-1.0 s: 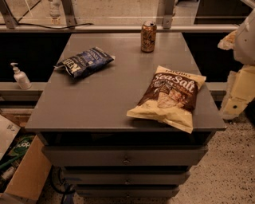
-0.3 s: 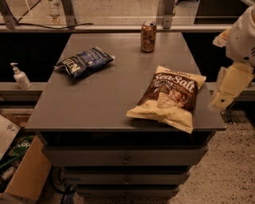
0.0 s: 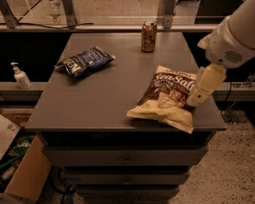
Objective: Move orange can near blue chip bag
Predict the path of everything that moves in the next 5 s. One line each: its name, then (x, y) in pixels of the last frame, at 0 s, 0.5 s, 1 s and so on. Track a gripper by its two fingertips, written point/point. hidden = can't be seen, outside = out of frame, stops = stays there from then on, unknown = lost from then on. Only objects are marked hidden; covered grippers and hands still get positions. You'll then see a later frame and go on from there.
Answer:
brown sea salt chip bag: (169, 98) (169, 98) (169, 98) (169, 97) (167, 92) (164, 85) stops
robot gripper: (190, 103)/(199, 45) (170, 95)/(186, 47) (163, 90)/(181, 49) (159, 91)/(181, 53) (154, 81)/(180, 50) (150, 64)/(175, 42) (145, 51)/(167, 35) (141, 48)/(161, 33) (137, 45)/(154, 31) (138, 42)/(152, 31) (144, 39)/(152, 33)

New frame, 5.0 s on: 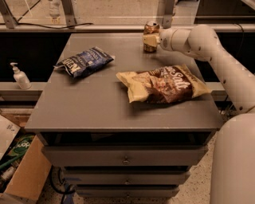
orange soda can: (151, 37) (148, 40) (135, 45) (119, 49) (105, 51) (96, 54) (94, 57) (92, 59) stops
blue chip bag: (85, 62) (85, 62) (85, 62) (83, 62) (75, 62) (67, 61) (65, 61) stops
robot gripper: (144, 39)/(152, 33) (141, 42)/(149, 36) (128, 48)/(135, 40) (112, 52)/(118, 43) (99, 54)/(104, 45) (90, 57)/(95, 47) (88, 61)/(92, 50) (86, 67)/(92, 50) (88, 76)/(97, 43) (91, 72)/(100, 39) (105, 63)/(116, 28)

